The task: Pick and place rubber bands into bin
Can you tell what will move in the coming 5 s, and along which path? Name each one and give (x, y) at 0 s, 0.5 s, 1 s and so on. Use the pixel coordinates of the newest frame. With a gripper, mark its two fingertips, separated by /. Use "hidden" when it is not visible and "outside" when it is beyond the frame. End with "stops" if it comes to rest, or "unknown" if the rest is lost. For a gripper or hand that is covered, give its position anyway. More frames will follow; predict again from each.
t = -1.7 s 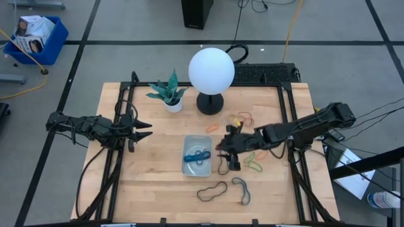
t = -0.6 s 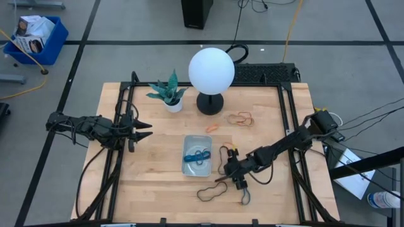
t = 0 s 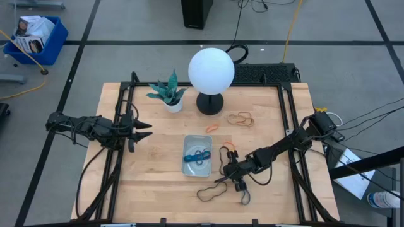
black rubber band: (224, 161) (224, 154) (220, 148) (211, 142) (202, 136) (199, 143) (196, 150) stops
robot's right gripper: (226, 174)/(226, 172) (222, 169)/(222, 169) (219, 135)/(219, 135) (218, 123)/(218, 123) (198, 135)/(198, 135) (192, 147)/(192, 147) (193, 152)/(193, 152) (193, 154)/(193, 154) (193, 156)/(194, 152) (205, 150)/(204, 144) (213, 160)/(212, 152)

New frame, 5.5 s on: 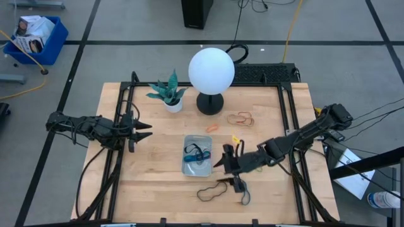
black rubber band: (212, 192) (212, 192) (212, 192) (212, 192) (212, 191) (220, 176) (219, 146) (210, 149) (199, 160) stops
robot's right gripper: (217, 181)/(214, 168) (220, 185)/(218, 174) (221, 185)/(220, 177) (221, 183)/(220, 181) (219, 183)/(219, 183) (219, 166)/(219, 166) (224, 134)/(224, 134) (200, 131)/(200, 131) (193, 147)/(193, 147) (195, 151)/(195, 151) (195, 151)/(195, 150)

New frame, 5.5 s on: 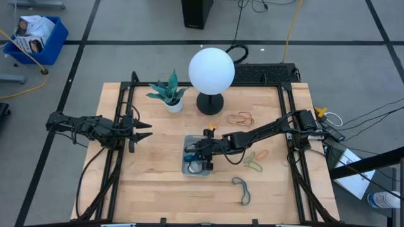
robot's right gripper: (195, 153)/(195, 148) (196, 139)/(197, 133) (214, 121)/(214, 114) (222, 132)/(222, 125) (225, 133)/(226, 127) (216, 131)/(215, 125) (214, 133)/(214, 128) (211, 131)/(211, 126) (211, 131)/(211, 127) (212, 130)/(212, 130) (215, 120)/(215, 120)

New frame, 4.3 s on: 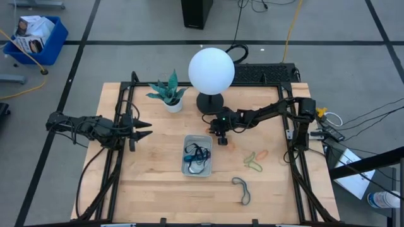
orange rubber band: (211, 129) (212, 129) (215, 110) (212, 115) (207, 126) (202, 137) hidden hidden hidden (204, 145) (204, 145)
robot's right gripper: (212, 132)/(212, 129) (213, 129)/(213, 129) (215, 110)/(215, 110) (222, 98)/(222, 98) (210, 119)/(210, 119) (199, 136)/(199, 136) (199, 143)/(199, 143) (200, 145)/(200, 145) (200, 147)/(200, 143) (201, 138)/(201, 131) (214, 133)/(214, 126)

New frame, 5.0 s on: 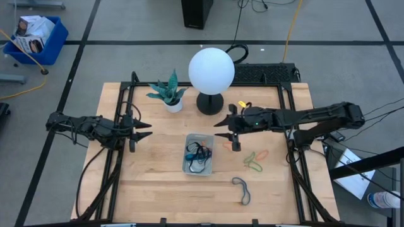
orange rubber band: (229, 147) (229, 147) (229, 147) (229, 147) (229, 147) (228, 141) (225, 128) (218, 129) (205, 142) (201, 147) (200, 151)
robot's right gripper: (214, 133)/(214, 126) (226, 139)/(227, 133) (229, 143)/(230, 138) (229, 145)/(230, 141) (229, 144)/(229, 144) (224, 136)/(224, 136) (222, 120)/(222, 120) (219, 118)/(219, 118) (201, 135)/(201, 135) (199, 145)/(199, 145) (199, 146)/(199, 146)

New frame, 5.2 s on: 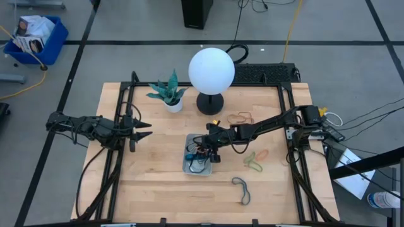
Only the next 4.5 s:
robot's right gripper: (200, 147)/(199, 145) (202, 145)/(202, 138) (225, 148)/(222, 142) (232, 168)/(229, 162) (232, 176)/(230, 171) (235, 182)/(232, 176) (234, 182)/(232, 177) (235, 183)/(232, 177) (235, 180)/(234, 180) (230, 169)/(230, 169)

